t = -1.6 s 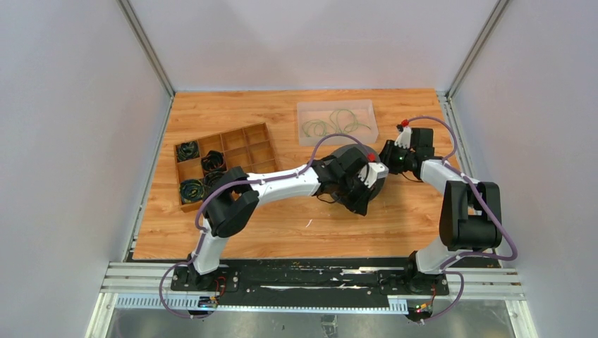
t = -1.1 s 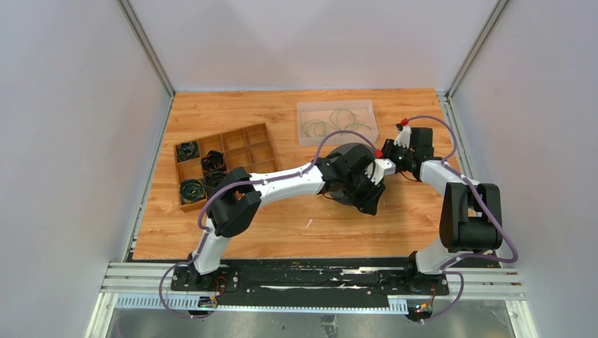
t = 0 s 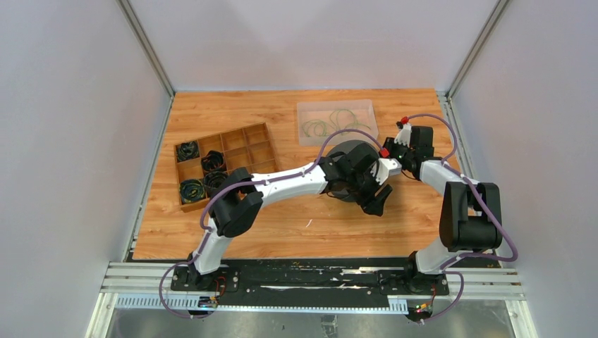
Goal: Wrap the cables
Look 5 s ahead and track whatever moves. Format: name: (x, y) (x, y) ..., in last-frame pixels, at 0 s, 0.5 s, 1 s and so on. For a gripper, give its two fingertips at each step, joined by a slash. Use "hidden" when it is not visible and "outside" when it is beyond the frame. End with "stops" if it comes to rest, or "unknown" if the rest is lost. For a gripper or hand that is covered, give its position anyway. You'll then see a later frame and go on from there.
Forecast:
robot's left gripper: (374, 202)/(382, 214) (377, 202)/(383, 217) (368, 186)/(374, 203) (307, 147)/(320, 157) (305, 152)/(318, 161) (303, 150)/(316, 156) (303, 148)/(314, 150) (307, 149)/(318, 151) (313, 148)/(321, 151) (314, 151)/(314, 151) (307, 163)/(307, 163)
robot's right gripper: (371, 162)/(374, 163) (369, 163)/(373, 164) (368, 164)/(372, 165) (367, 162)/(370, 162) (373, 166)/(380, 167) (379, 162)/(387, 163) (370, 159)/(379, 156) (351, 166)/(360, 158) (348, 173)/(356, 165) stops

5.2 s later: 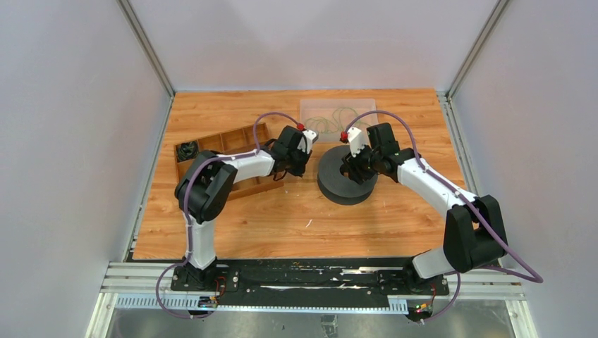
robot's left gripper: (305, 171)/(305, 171) (314, 182)/(314, 182) (331, 198)/(331, 198) (352, 200)/(352, 200) (369, 202)/(369, 202) (377, 201)/(377, 201) (378, 193)/(378, 193) (390, 182)/(390, 182) (387, 171)/(387, 171) (384, 161)/(384, 161) (375, 150)/(375, 150)
robot's right gripper: (349, 177)/(357, 169) (349, 180)/(356, 172) (356, 178)/(363, 170) (365, 177)/(373, 171) (383, 176)/(393, 171) (389, 179)/(399, 174) (402, 181)/(413, 179) (412, 184)/(422, 184) (414, 183)/(424, 183) (411, 183)/(421, 183) (397, 179)/(406, 180)

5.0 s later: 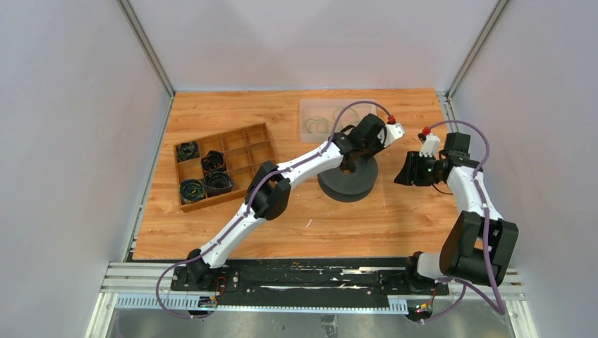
robot's left gripper: (373, 149)/(373, 149) (370, 149)/(370, 149) (361, 143)/(361, 143) (349, 143)/(349, 143) (340, 143)/(340, 143) (334, 147)/(334, 147) (326, 153)/(328, 154) (311, 146)/(317, 151) (295, 172)/(303, 179) (297, 183)/(302, 188) (303, 196)/(305, 198)
robot's right gripper: (395, 180)/(404, 180) (383, 171)/(389, 173) (368, 168)/(374, 169) (368, 168)/(371, 170) (366, 168)/(368, 169) (366, 167)/(368, 167) (367, 164)/(369, 165) (369, 163)/(370, 163) stops

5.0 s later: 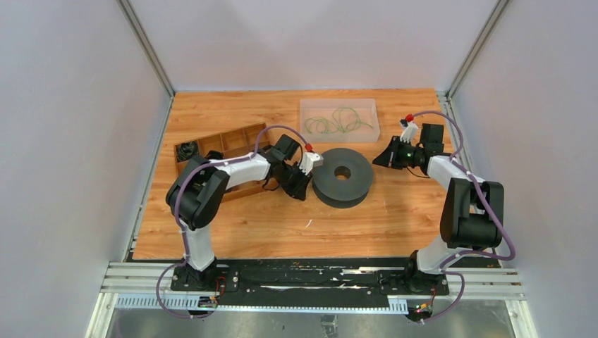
robot's left gripper: (304, 197)/(305, 199) (321, 209)/(321, 210) (298, 180)/(301, 186) (292, 180)/(296, 185) (305, 191)/(306, 193) (325, 210)/(327, 213) (342, 217)/(344, 220) (356, 212)/(357, 215) (356, 208)/(358, 212) (355, 204)/(357, 208) (366, 209)/(368, 213)
robot's right gripper: (373, 161)/(373, 161) (373, 162)/(373, 162) (373, 161)/(373, 161) (373, 161)/(373, 161) (373, 161)/(373, 161) (376, 160)/(377, 160) (380, 171)/(386, 169) (381, 189)/(387, 185) (373, 206)/(379, 198) stops

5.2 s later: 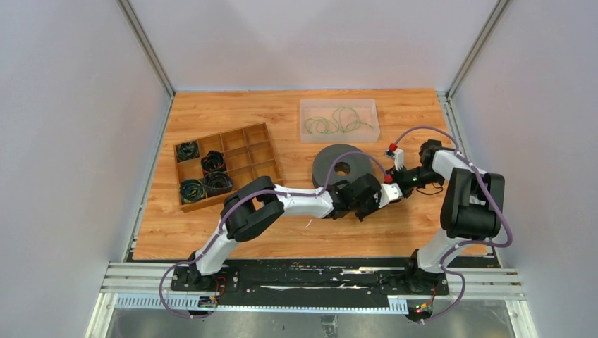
robot's left gripper: (371, 207)/(373, 211) (368, 210)/(371, 220) (343, 183)/(347, 209) (292, 191)/(302, 204) (306, 195)/(311, 200) (313, 195)/(313, 195) (319, 192)/(319, 192) (328, 189)/(328, 189) (326, 192)/(333, 192) (317, 194)/(326, 195) (310, 192)/(317, 194)
robot's right gripper: (379, 202)/(383, 198) (384, 198)/(390, 196) (387, 190)/(397, 184) (388, 187)/(400, 179) (388, 191)/(400, 184) stops

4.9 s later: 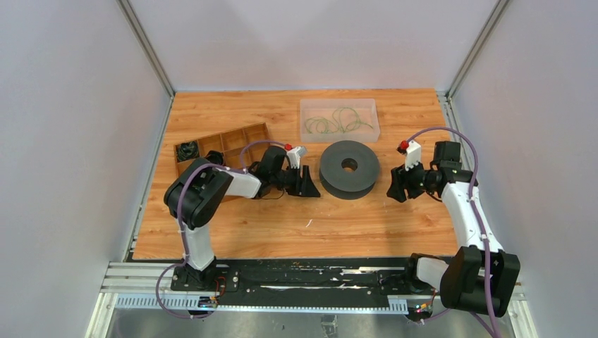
robot's left gripper: (313, 193)/(320, 194) (304, 172)/(311, 176) (307, 183)/(312, 186) (310, 185)/(312, 186) (314, 180)/(315, 181) (325, 181)/(325, 181) (329, 184)/(330, 184) (333, 186)/(334, 186) (332, 189)/(338, 189) (324, 188)/(333, 188) (316, 185)/(326, 186)
robot's right gripper: (387, 193)/(399, 186) (382, 185)/(394, 177) (371, 177)/(382, 169) (366, 179)/(377, 171) stops

